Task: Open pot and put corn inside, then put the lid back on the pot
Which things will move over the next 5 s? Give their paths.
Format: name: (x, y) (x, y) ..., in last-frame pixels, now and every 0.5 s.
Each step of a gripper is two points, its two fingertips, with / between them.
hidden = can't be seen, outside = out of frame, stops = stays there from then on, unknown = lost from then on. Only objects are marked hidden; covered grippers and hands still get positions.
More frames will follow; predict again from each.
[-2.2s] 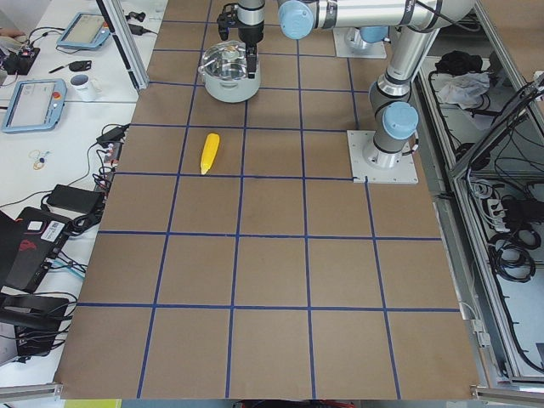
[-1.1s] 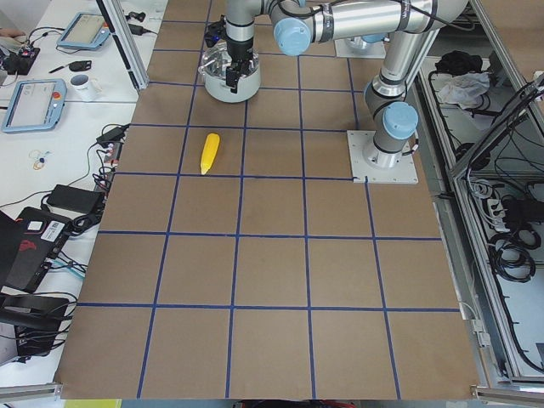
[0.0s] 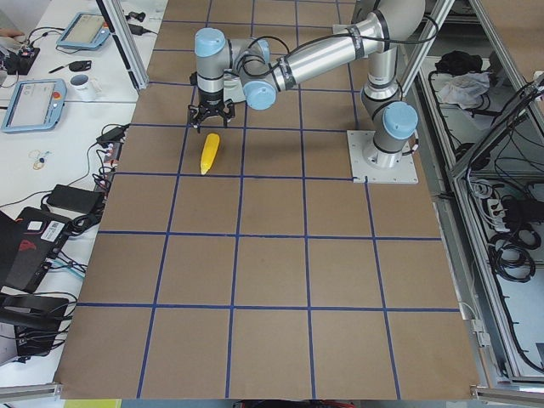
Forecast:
yellow corn cob: (210, 153) (210, 153) (210, 153) (210, 153) (210, 153) (210, 145) (211, 138) (213, 132) (214, 126) (216, 115) (220, 97)
glass pot lid: (229, 60) (229, 60) (229, 60) (229, 60) (229, 60) (229, 60) (229, 59) (231, 50) (233, 41) (235, 31) (238, 18)
robot's left gripper: (200, 132)/(224, 127) (196, 143)/(219, 141) (199, 147)/(221, 146) (200, 152)/(222, 152) (201, 154)/(221, 154) (205, 156)/(215, 156) (208, 136)/(217, 137) (211, 124)/(220, 125) (212, 122)/(221, 123) (212, 122)/(221, 122) (215, 102)/(224, 104)
robot's right gripper: outside (228, 19)/(231, 10) (223, 49)/(228, 39) (224, 55)/(228, 46) (224, 56)/(228, 47) (225, 56)/(228, 49) (225, 56)/(227, 50) (224, 52)/(226, 46) (225, 43)/(227, 38) (231, 11)/(233, 6) outside

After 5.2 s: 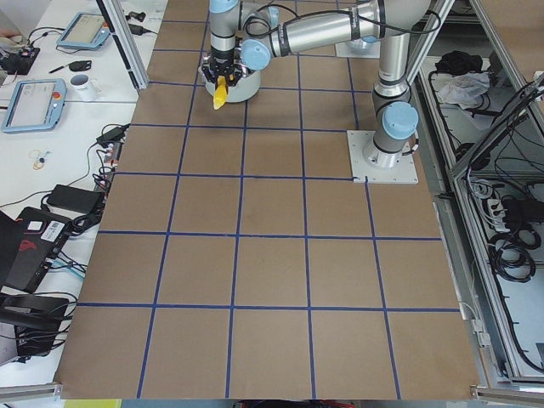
yellow corn cob: (221, 92) (228, 73) (235, 55) (232, 59) (230, 64) (228, 68) stops
glass pot lid: (239, 14) hidden hidden hidden hidden hidden hidden hidden hidden (236, 21) (235, 36)
robot's left gripper: (218, 91)/(227, 93) (230, 64)/(238, 66) (230, 54)/(238, 55) (221, 56)/(229, 57) (221, 59)/(229, 60) (216, 52)/(235, 54) (218, 44)/(239, 44) (216, 45)/(236, 39) (217, 77)/(230, 62) (226, 90)/(230, 70) (232, 89)/(231, 70)
robot's right gripper: outside outside outside outside outside outside outside outside outside (231, 18)/(233, 13) (231, 43)/(232, 38)

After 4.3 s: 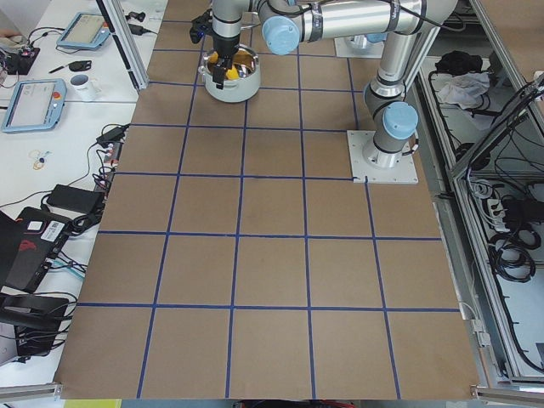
glass pot lid: (236, 14) (235, 30) (234, 45) (233, 60) stops
robot's left gripper: (221, 89)/(228, 70) (231, 89)/(231, 69) (234, 83)/(231, 65) (236, 75)/(234, 57) stops
robot's right gripper: (232, 6)/(234, 1) (231, 35)/(232, 30) (229, 52)/(231, 47) (227, 55)/(229, 49) (226, 53)/(227, 48) (226, 54)/(227, 49) (225, 55)/(227, 50) (225, 56)/(227, 51) (225, 56)/(227, 50) (225, 55)/(227, 49) (225, 54)/(228, 44)

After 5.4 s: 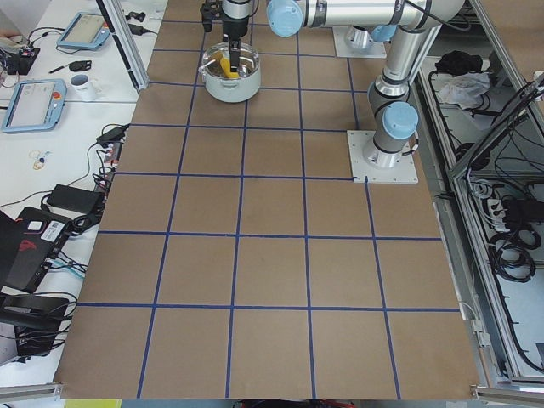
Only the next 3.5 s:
robot's left gripper: (233, 72)/(232, 53) (233, 71)/(232, 52) (234, 70)/(232, 51) (236, 69)/(234, 49) (244, 66)/(242, 48) stops
robot's right gripper: (224, 42)/(227, 31) (243, 6)/outside outside outside stops

